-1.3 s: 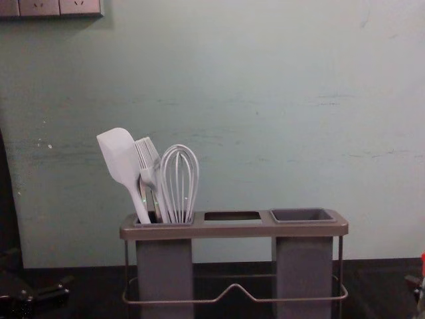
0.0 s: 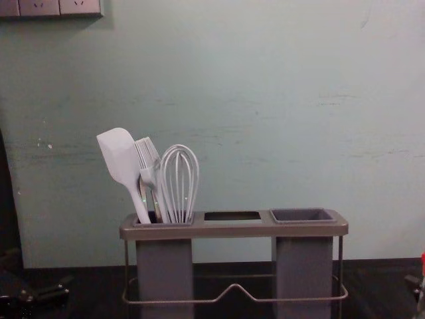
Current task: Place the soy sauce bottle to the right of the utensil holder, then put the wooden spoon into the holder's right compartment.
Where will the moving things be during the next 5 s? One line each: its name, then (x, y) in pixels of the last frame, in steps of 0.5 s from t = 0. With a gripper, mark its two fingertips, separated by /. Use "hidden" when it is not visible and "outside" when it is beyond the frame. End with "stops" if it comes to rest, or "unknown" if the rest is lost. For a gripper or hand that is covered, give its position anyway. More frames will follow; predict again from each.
right gripper: (408, 278)/(424, 266) (411, 276)/(424, 265) (413, 274)/(424, 265) (416, 272)/(424, 265) outside outside outside (403, 268)/(424, 263) (395, 266)/(424, 261) (398, 263)/(424, 259) (407, 256)/(424, 254)

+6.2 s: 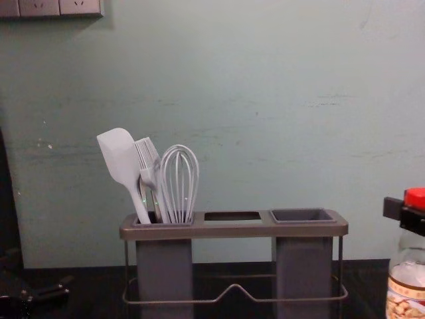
soy sauce bottle with red cap: (410, 265) (393, 265) (383, 265) (378, 266) (375, 267) (373, 269) stops
right gripper: (387, 207)/(416, 203) (369, 208)/(399, 203) (358, 209)/(389, 204) (353, 210)/(384, 205) (353, 208)/(387, 200) (362, 198)/(401, 185) (370, 189)/(416, 171) (383, 244)/(420, 222) (395, 274)/(423, 260) (405, 296)/(424, 286) outside

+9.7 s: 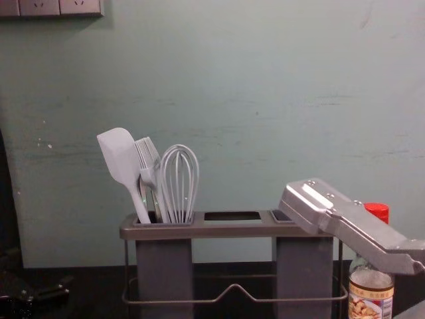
wooden spoon: hidden hidden hidden hidden (415, 260) (418, 216) (419, 184) (420, 152) (400, 90) (365, 57) (322, 71)
right gripper: outside outside outside outside (387, 261)/(424, 236) (391, 216)/(424, 189) (392, 182)/(424, 154) (393, 147)/(424, 120) (372, 55)/(414, 45) (333, 2)/(386, 0) (287, 16)/(345, 3)

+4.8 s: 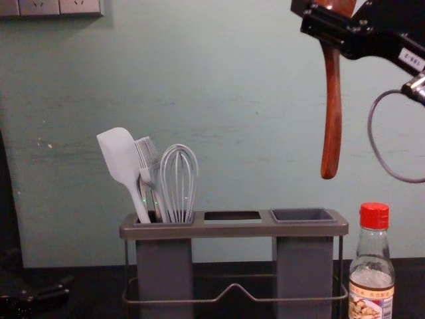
wooden spoon: (331, 64) (308, 82) (299, 105) (299, 128) (303, 158) (303, 185) (308, 208) (303, 231) (292, 233) stops
right gripper: (296, 5)/(352, 0) (275, 33)/(334, 7) (266, 61)/(321, 31) (266, 85)/(319, 54) (270, 114)/(323, 82) (271, 143)/(324, 111) (270, 158)/(324, 123) (271, 143)/(327, 107) (326, 111)/(391, 75) outside outside

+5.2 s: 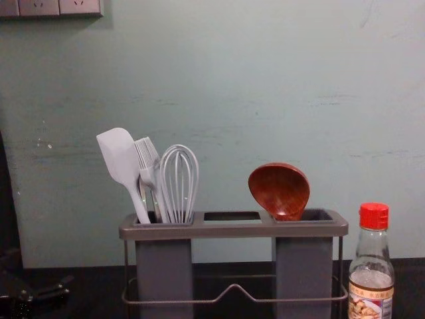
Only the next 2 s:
right gripper: outside (411, 233)/(424, 229) (400, 244)/(424, 234) (402, 250)/(424, 239) (402, 249)/(424, 239)

